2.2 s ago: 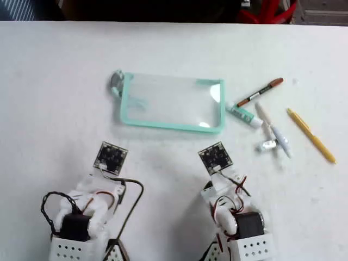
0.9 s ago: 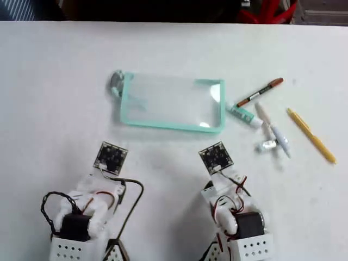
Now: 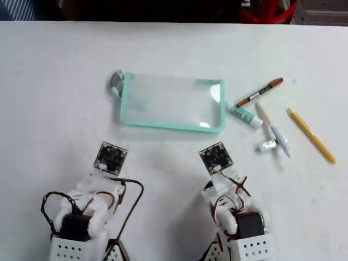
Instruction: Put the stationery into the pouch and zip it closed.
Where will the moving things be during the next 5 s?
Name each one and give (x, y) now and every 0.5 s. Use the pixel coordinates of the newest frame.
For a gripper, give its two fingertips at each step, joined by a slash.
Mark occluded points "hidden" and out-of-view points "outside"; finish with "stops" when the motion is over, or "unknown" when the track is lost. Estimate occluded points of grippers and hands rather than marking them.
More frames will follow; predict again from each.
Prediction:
left gripper: (105, 183)/(109, 185) (105, 183)/(109, 185) (105, 183)/(109, 185) (105, 183)/(109, 185) (105, 183)/(109, 185) (106, 179)/(110, 180) (115, 169)/(119, 171) (119, 174)/(123, 177) (117, 180)/(120, 182) stops
right gripper: (216, 185)/(220, 184) (216, 185)/(220, 184) (216, 185)/(220, 184) (216, 185)/(220, 184) (216, 185)/(220, 184) (216, 185)/(220, 184) (216, 185)/(220, 184) (203, 185)/(206, 183) (163, 171)/(166, 168) (147, 161)/(150, 158) (157, 156)/(159, 153)

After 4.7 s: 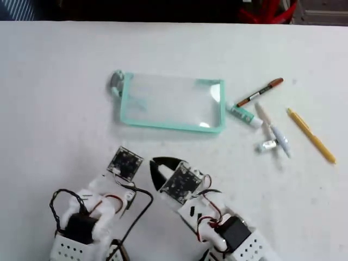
left gripper: (116, 181)/(120, 183) (118, 177)/(122, 180) (122, 162)/(127, 165) (114, 148)/(124, 151) (98, 141)/(112, 145) (89, 130)/(104, 133) (99, 107)/(114, 111) (103, 104)/(119, 108) (106, 108)/(122, 112) (103, 117)/(124, 116) (114, 112)/(153, 103)
right gripper: (150, 160)/(153, 158) (159, 153)/(162, 151) (166, 149)/(172, 146) (186, 137)/(207, 131) (198, 129)/(227, 122) stops

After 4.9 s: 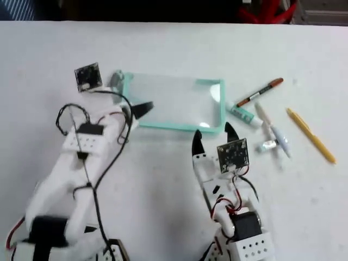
clear pouch with teal trim: (172, 102) (173, 102) (174, 102) (174, 99) (169, 88) (166, 96) (164, 104) (164, 115) (155, 124) (158, 117) (169, 111)
left gripper: (113, 114)/(153, 104) (116, 108)/(154, 101) (120, 102)/(156, 98) (120, 93)/(140, 92) (119, 69)/(125, 69) (139, 76)/(144, 78) (156, 84)/(161, 87) (159, 93)/(164, 97) (152, 103)/(156, 107) (150, 92)/(155, 95) (160, 82)/(165, 84)
right gripper: (198, 129)/(227, 122) (198, 129)/(227, 122) (198, 129)/(227, 122) (198, 129)/(227, 122) (198, 129)/(227, 122) (204, 125)/(234, 119) (209, 122)/(240, 117) (213, 121)/(244, 117) (213, 121)/(244, 117) (210, 122)/(241, 117) (204, 124)/(235, 117)

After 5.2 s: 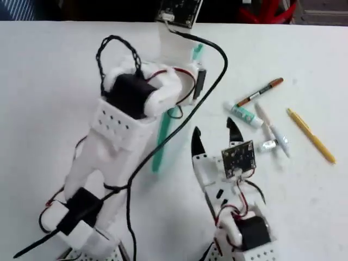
clear pouch with teal trim: (177, 111) (193, 127) (173, 113) (164, 122) (157, 129) (153, 124) (125, 120) (118, 120) (120, 122) (122, 126) (156, 155)
left gripper: (175, 83)/(181, 85) (207, 101)/(212, 104) (176, 86)/(181, 89) (158, 102)/(163, 105) (140, 111)/(185, 138) (139, 106)/(185, 138) (100, 101)/(147, 117) (64, 112)/(107, 110) (61, 110)/(93, 105) (65, 104)/(85, 98) (101, 108)/(120, 114)
right gripper: (196, 126)/(229, 117) (185, 142)/(241, 130) (209, 132)/(265, 138) (215, 126)/(267, 136) (217, 122)/(269, 133) stops

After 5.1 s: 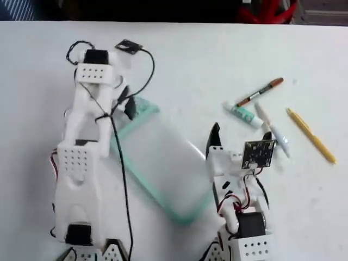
clear pouch with teal trim: (167, 164) (177, 179) (176, 181) (176, 181) (177, 182) (177, 182) (182, 180) stops
left gripper: (113, 110)/(132, 120) (108, 114)/(139, 135) (104, 138)/(136, 160) (109, 147)/(133, 164) (114, 156)/(129, 168) (119, 165)/(126, 171) (125, 146)/(130, 151) (111, 146)/(119, 151) (113, 159)/(132, 162) (112, 159)/(140, 163) (111, 161)/(148, 166)
right gripper: (217, 122)/(270, 132) (217, 122)/(270, 132) (217, 122)/(270, 132) (217, 122)/(270, 132) (217, 122)/(270, 132) (217, 122)/(270, 132) (217, 122)/(270, 132) (206, 126)/(227, 119) (198, 142)/(203, 140) (202, 151)/(208, 149) (210, 160)/(216, 158)

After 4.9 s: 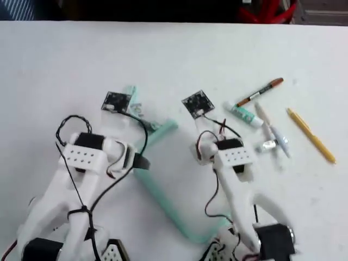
clear pouch with teal trim: (183, 180) (182, 181) (182, 181) (179, 183) (179, 183) (181, 182) (183, 181) (183, 181) (185, 179) (184, 175) (179, 162)
left gripper: (113, 160)/(150, 166) (105, 161)/(141, 165) (106, 161)/(141, 166) (108, 157)/(144, 163) (108, 157)/(145, 162) (112, 158)/(147, 165) (123, 159)/(155, 172) (130, 159)/(154, 171) (131, 162)/(140, 168) (137, 137)/(143, 141) (141, 127)/(147, 131)
right gripper: (209, 158)/(216, 156) (210, 166)/(217, 164) (203, 162)/(210, 159) (209, 158)/(216, 156) (203, 172)/(210, 169) (200, 164)/(207, 161) (202, 160)/(209, 157) (204, 158)/(211, 155) (206, 156)/(213, 154) (213, 158)/(220, 156) (227, 156)/(234, 153)

